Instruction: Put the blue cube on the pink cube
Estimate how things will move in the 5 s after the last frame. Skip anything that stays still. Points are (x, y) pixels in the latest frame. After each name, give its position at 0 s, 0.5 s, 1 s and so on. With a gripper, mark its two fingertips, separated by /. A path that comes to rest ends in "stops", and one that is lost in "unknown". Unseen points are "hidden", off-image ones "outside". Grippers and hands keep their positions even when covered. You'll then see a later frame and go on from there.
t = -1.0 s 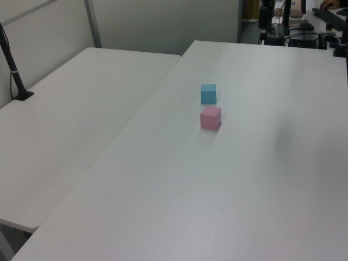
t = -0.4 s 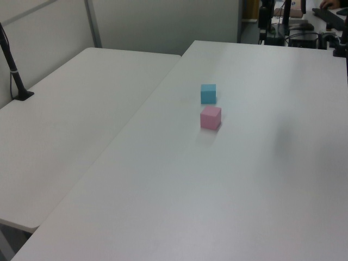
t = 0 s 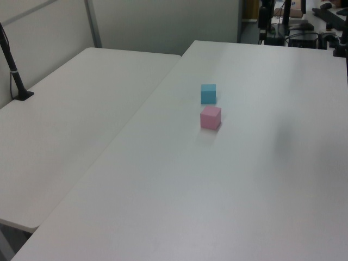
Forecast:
blue cube: (208, 94) (208, 94) (208, 94) (208, 94) (208, 94) (208, 94) (208, 94) (208, 94) (208, 94) (208, 92) (206, 81)
gripper: (267, 31)/(263, 40) (267, 31)/(263, 40) (268, 31)/(264, 41) (252, 38)/(251, 50) (236, 55)/(229, 65) (222, 71)/(213, 81) (214, 79)/(204, 90) (209, 86)/(201, 97) (208, 88)/(201, 96) (207, 86)/(202, 93) (206, 75)/(200, 82)

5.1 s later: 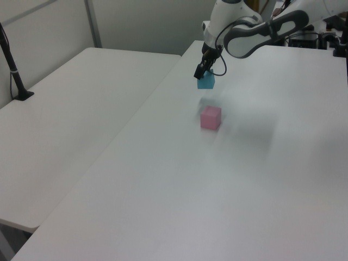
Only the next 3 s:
blue cube: (206, 79) (209, 84) (213, 98) (214, 102) stops
gripper: (205, 74)/(200, 80) (208, 78)/(203, 85) (211, 91)/(205, 98) (214, 89)/(202, 99) (213, 79)/(199, 89) (240, 41)/(224, 52) (270, 21)/(258, 32)

